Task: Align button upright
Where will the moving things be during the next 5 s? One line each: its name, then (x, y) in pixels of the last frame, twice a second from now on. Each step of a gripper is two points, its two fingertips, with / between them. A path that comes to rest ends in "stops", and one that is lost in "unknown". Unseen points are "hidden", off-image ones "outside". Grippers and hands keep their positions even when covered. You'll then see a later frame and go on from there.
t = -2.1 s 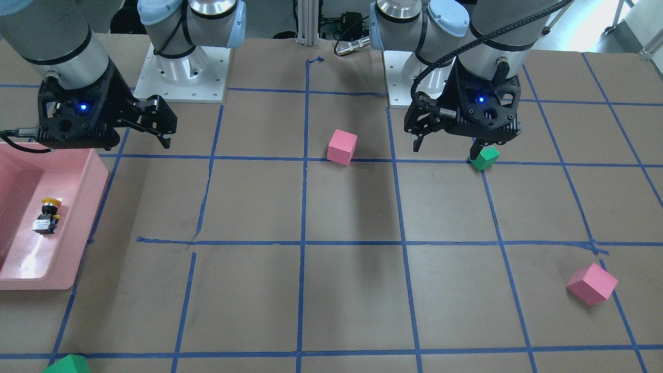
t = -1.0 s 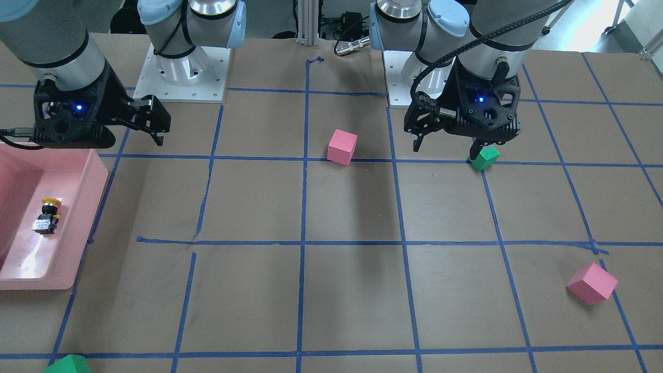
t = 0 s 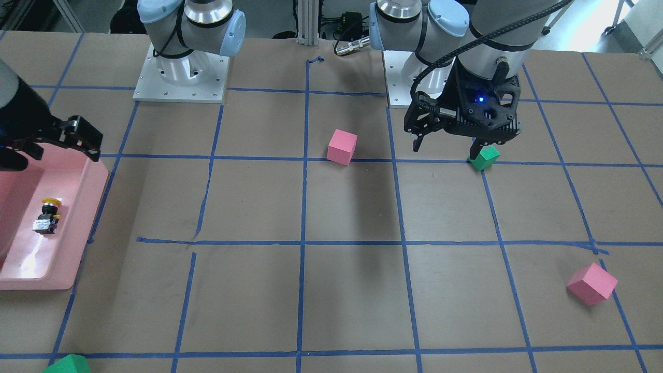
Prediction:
yellow-capped push button: (47, 217) (47, 217) (47, 217) (47, 217) (46, 216) (45, 216) (43, 215) (38, 213) (47, 216) (103, 232) (159, 247)
robot's right gripper: (97, 155)/(44, 154) (27, 185)/outside (26, 206)/outside (44, 217)/(2, 215) (51, 221)/(11, 218) (53, 221)/(14, 217) (48, 221)/(29, 219) (43, 220)/(26, 218) (10, 209)/outside (9, 208)/outside (125, 233)/(103, 231)

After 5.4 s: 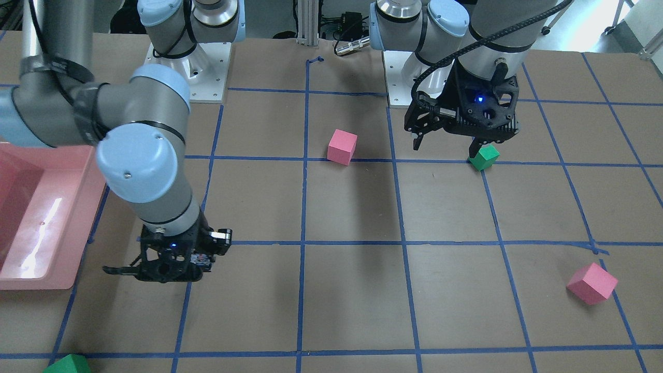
yellow-capped push button: (201, 259) hidden hidden hidden hidden hidden hidden (316, 280) stops
robot's left gripper: (466, 153)/(415, 147) (466, 153)/(415, 147) (466, 153)/(415, 147) (466, 153)/(415, 147) (466, 153)/(415, 146) (469, 154)/(417, 148) (467, 159)/(416, 154) (455, 176)/(405, 172) (398, 208)/(352, 201) (372, 214)/(332, 208) (358, 225)/(322, 220)
robot's right gripper: (209, 255)/(188, 255) (274, 276)/(256, 276) (310, 286)/(293, 286) (321, 286)/(304, 286) (326, 280)/(298, 281) (317, 254)/(275, 261) (250, 232)/(203, 235) (190, 193)/(139, 195) (179, 182)/(126, 183) (174, 166)/(119, 167) (172, 155)/(116, 156)

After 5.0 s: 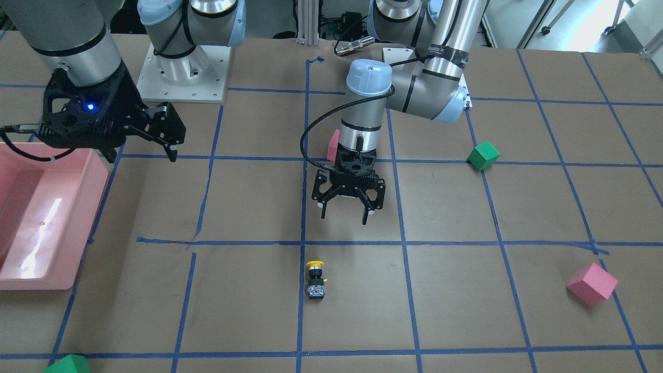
yellow-capped push button: (316, 280) (316, 280) (316, 280) (316, 280) (316, 280) (316, 280) (316, 280) (314, 278) (310, 275) (307, 269) (307, 247)
robot's left gripper: (359, 224)/(322, 218) (350, 242)/(316, 238) (336, 252)/(302, 249) (327, 259)/(294, 256) (326, 264)/(293, 260) (329, 265)/(298, 262) (323, 265)/(302, 263) (319, 265)/(303, 263) (317, 261)/(299, 259) (313, 247)/(294, 245) (321, 214)/(303, 212)

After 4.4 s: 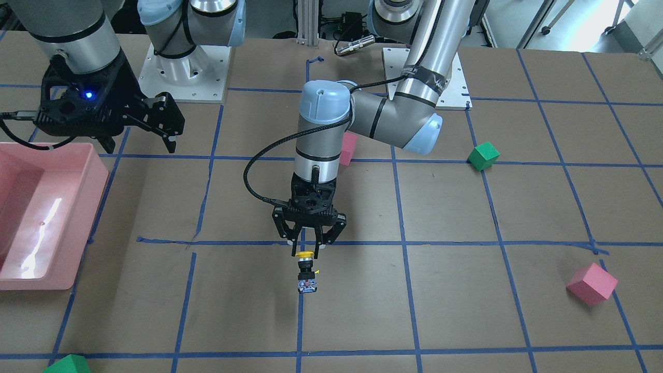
yellow-capped push button: (307, 273) (307, 251) (308, 230) (307, 231) (305, 239) (305, 242) stops
robot's left gripper: (313, 251)/(294, 249) (319, 219)/(301, 217) (318, 208)/(300, 207) (309, 226)/(291, 226) (313, 228)/(296, 230) (309, 227)/(293, 230) (309, 228)/(293, 231) (312, 227)/(292, 231) (327, 222)/(291, 229) (361, 192)/(318, 194) (400, 141)/(352, 139)

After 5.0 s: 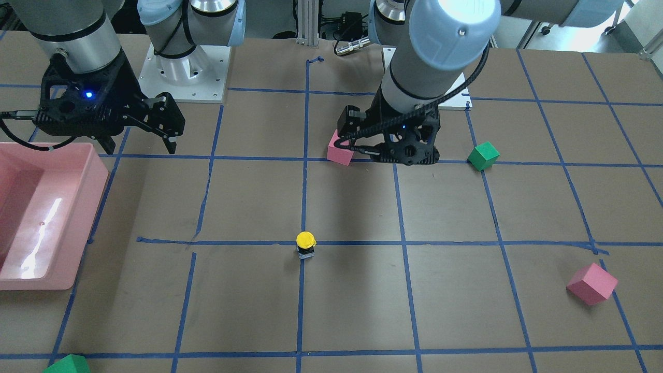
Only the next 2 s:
robot's left gripper: (398, 146)/(350, 144) (425, 148)/(373, 145) (453, 174)/(400, 170) (461, 162)/(408, 159) (460, 158)/(408, 156)

